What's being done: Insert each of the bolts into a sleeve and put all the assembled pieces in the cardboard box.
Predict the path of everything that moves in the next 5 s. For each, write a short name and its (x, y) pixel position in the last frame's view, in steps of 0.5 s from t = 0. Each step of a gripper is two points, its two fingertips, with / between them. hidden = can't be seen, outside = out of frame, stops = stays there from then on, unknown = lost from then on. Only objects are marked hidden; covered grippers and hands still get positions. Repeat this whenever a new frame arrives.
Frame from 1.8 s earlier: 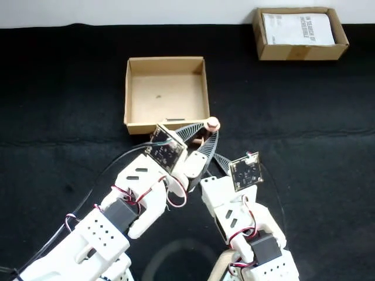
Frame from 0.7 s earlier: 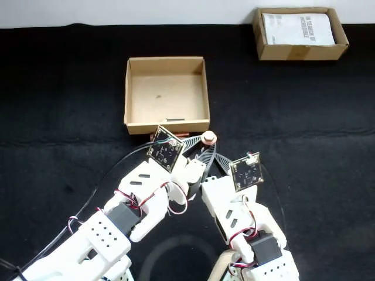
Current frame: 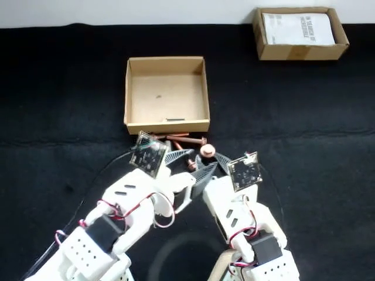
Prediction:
copper bolt: (206, 159) (214, 145) (198, 126) (182, 107) (177, 109) (175, 115) hidden hidden hidden hidden hidden
black sleeve: (206, 160) (214, 144) hidden hidden hidden (170, 115) hidden hidden hidden hidden hidden
left gripper: (194, 150)/(217, 162) (157, 143)/(161, 145) (117, 142)/(121, 143) (77, 141)/(81, 142) (71, 145)/(74, 146) (73, 149)/(76, 150) stops
right gripper: (198, 155)/(214, 153) (204, 140)/(223, 138) (190, 125)/(202, 119) (175, 111)/(181, 101) (171, 114)/(174, 103) (168, 119)/(172, 104) (162, 128)/(178, 120) (162, 148)/(178, 139) (162, 150)/(178, 142) (162, 153)/(177, 145) (163, 155)/(177, 147)

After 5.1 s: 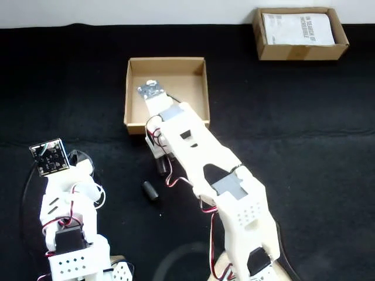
black sleeve: (161, 165) (163, 174) stops
left gripper: (73, 150)/(77, 151) (73, 150)/(77, 151) (73, 150)/(77, 151) (94, 164)/(98, 165) (106, 164)/(111, 165) (123, 161)/(128, 163) (160, 146)/(160, 154) (179, 146)/(172, 157) (187, 149)/(178, 159) (192, 151)/(184, 159) (195, 149)/(189, 156)
right gripper: (163, 155)/(178, 147) (165, 160)/(176, 154) (166, 160)/(176, 155) (170, 124)/(181, 118) (210, 145)/(229, 142) (250, 168)/(273, 166) (287, 193)/(306, 194) (328, 201)/(342, 207) (338, 202)/(351, 209) (340, 202)/(353, 209) (342, 200)/(356, 207)

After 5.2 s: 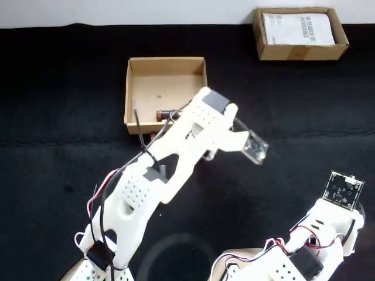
black sleeve: hidden hidden hidden hidden hidden hidden hidden hidden (248, 159) (226, 160) (214, 161)
copper bolt: hidden (218, 157) (197, 169) (197, 169) (197, 170) (196, 173) (210, 138) (224, 104) (227, 80) (186, 99) (188, 108)
left gripper: (196, 149)/(190, 155) (223, 154)/(218, 162) (209, 150)/(200, 163) (199, 148)/(188, 161) (196, 157)/(186, 167) (199, 169)/(192, 174) (210, 135)/(209, 140) (221, 101)/(227, 106) (221, 78)/(234, 83) (179, 100)/(194, 105) (182, 108)/(197, 113)
right gripper: (343, 200)/(357, 206) (343, 198)/(357, 206) (343, 198)/(356, 206) (343, 198)/(356, 206) (342, 198)/(356, 206) (342, 198)/(355, 205) (306, 182)/(321, 187) (271, 165)/(287, 168) (239, 153)/(255, 153) (217, 155)/(233, 153) (205, 156)/(220, 153)

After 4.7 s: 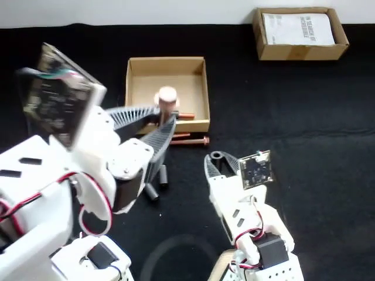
copper bolt: (166, 108) (208, 107) (212, 117) (208, 129) (206, 130) (212, 125) (222, 131) (226, 135) (221, 136) (220, 145) (217, 161)
left gripper: (159, 110)/(176, 115) (202, 106)/(216, 111) (207, 115)/(219, 119) (203, 127)/(215, 130) (200, 127)/(213, 130) (207, 121)/(220, 124) (218, 127)/(229, 130) (222, 129)/(233, 134) (217, 131)/(228, 134) (214, 140)/(226, 145) (214, 152)/(230, 163)

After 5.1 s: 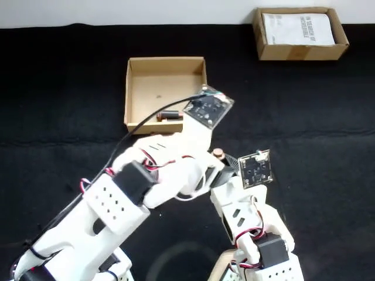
black sleeve: hidden (218, 146) hidden hidden hidden hidden hidden (187, 104) stops
black sleeve: hidden hidden (151, 191) (151, 191) (151, 191) (151, 191) (151, 191) (151, 191) (151, 194) (152, 200) (152, 200)
copper bolt: (216, 163) (218, 146) hidden hidden hidden hidden hidden (190, 108) stops
left gripper: (214, 154)/(230, 166) (164, 160)/(171, 163) (91, 166)/(97, 167) (84, 176)/(89, 176) (78, 185)/(82, 186) (78, 189)/(83, 189) (81, 192)/(85, 192) (82, 194)/(87, 194) (82, 194)/(87, 194) (90, 184)/(95, 185) (109, 161)/(115, 163)
right gripper: (209, 156)/(224, 153) (207, 139)/(227, 136) (191, 102)/(205, 97) (187, 105)/(199, 99) (183, 108)/(194, 100) (176, 129)/(188, 121) (167, 155)/(182, 148) (157, 174)/(174, 167) (153, 179)/(167, 173) (176, 176)/(189, 172) (233, 162)/(250, 161)

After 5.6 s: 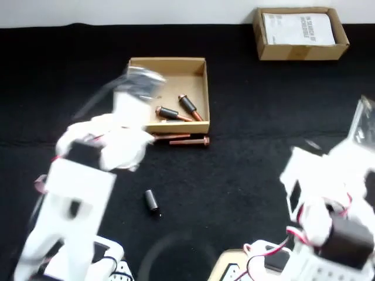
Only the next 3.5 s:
black sleeve: (312, 149) hidden hidden hidden hidden hidden (262, 150) (227, 144)
copper bolt: (189, 142) (189, 142) hidden (189, 142) hidden hidden (178, 52) (154, 77)
left gripper: (132, 133)/(139, 137) (180, 156)/(177, 168) (194, 138)/(187, 151) (190, 134)/(187, 146) (197, 134)/(195, 141) (222, 114)/(226, 121) (194, 61)/(206, 65) (142, 60)/(158, 62)
right gripper: (301, 146)/(323, 148) (336, 191)/(351, 199) (352, 203)/(363, 211) (352, 203)/(363, 211) (348, 199)/(360, 207) (321, 173)/(337, 180) (252, 146)/(270, 150) (217, 142)/(236, 141)

